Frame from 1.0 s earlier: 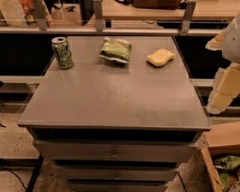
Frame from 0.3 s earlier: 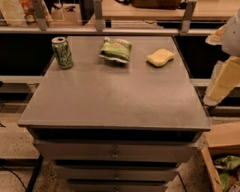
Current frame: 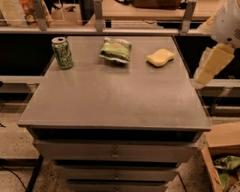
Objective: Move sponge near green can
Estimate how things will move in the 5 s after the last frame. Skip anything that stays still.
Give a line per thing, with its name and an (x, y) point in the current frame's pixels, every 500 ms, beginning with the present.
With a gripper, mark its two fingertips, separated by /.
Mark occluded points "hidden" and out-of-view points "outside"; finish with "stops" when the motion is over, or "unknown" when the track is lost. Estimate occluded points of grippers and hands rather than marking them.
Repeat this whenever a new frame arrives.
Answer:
yellow sponge: (160, 58) (160, 58) (160, 58) (160, 58) (160, 58) (160, 58) (160, 58) (158, 60) (157, 61) (151, 56) (141, 46)
robot gripper: (196, 87)/(198, 29) (183, 67)/(190, 20) (172, 59)/(185, 20) (165, 60)/(180, 27) (159, 64)/(173, 34) (156, 68)/(170, 39) (154, 71)/(165, 47) (155, 70)/(160, 53) (155, 70)/(159, 55) (151, 66)/(153, 48) (143, 58)/(144, 35)

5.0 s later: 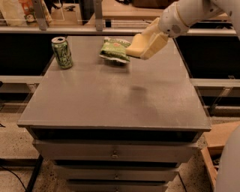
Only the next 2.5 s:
yellow sponge: (141, 46) (121, 45) (105, 51) (93, 54) (84, 55) (79, 56)
robot gripper: (143, 58)/(144, 35) (126, 57)/(122, 34) (110, 61)/(106, 39) (98, 64)/(94, 43) (88, 65)/(85, 45) (83, 66)/(81, 46)

